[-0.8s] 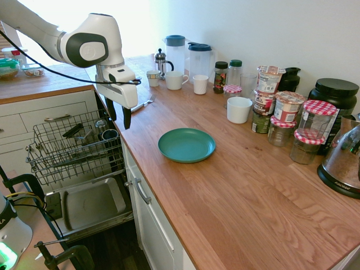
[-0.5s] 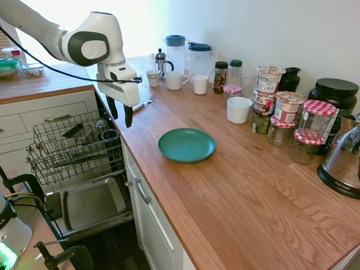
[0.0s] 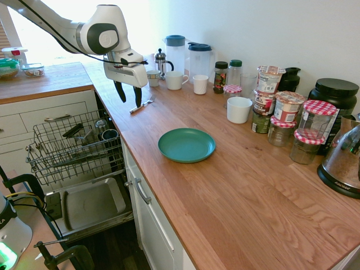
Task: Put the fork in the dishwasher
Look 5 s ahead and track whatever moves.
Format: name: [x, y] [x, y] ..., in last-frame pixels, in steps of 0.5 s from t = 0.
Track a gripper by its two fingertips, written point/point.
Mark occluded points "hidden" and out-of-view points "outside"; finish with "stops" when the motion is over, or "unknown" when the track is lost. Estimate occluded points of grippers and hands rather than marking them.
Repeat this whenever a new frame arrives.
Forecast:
silver fork: [142, 105] [142, 105] [142, 105] [142, 105] [142, 105] [142, 105] [141, 105] [135, 102] [126, 97] [117, 92] [100, 93]
gripper: [139, 108]/[126, 103] [143, 101]/[130, 98] [148, 105]/[135, 102] [149, 106]/[136, 103] [149, 106]/[136, 103] [149, 106]/[136, 103] [146, 105]/[138, 103] [144, 105]/[140, 104] [144, 103]/[144, 103] [125, 93]/[125, 93] [90, 89]/[90, 89]

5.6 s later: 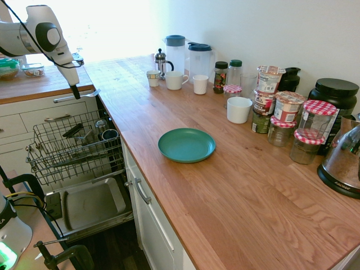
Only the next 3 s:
silver fork: [77, 97] [72, 117] [67, 138] [71, 147] [74, 155] [75, 159] [75, 159]
gripper: [77, 98]/[77, 98] [64, 119]/[64, 119] [66, 138]/[65, 138] [70, 152]/[70, 151] [73, 155]/[72, 154] [73, 155]/[72, 153] [66, 144]/[63, 137]

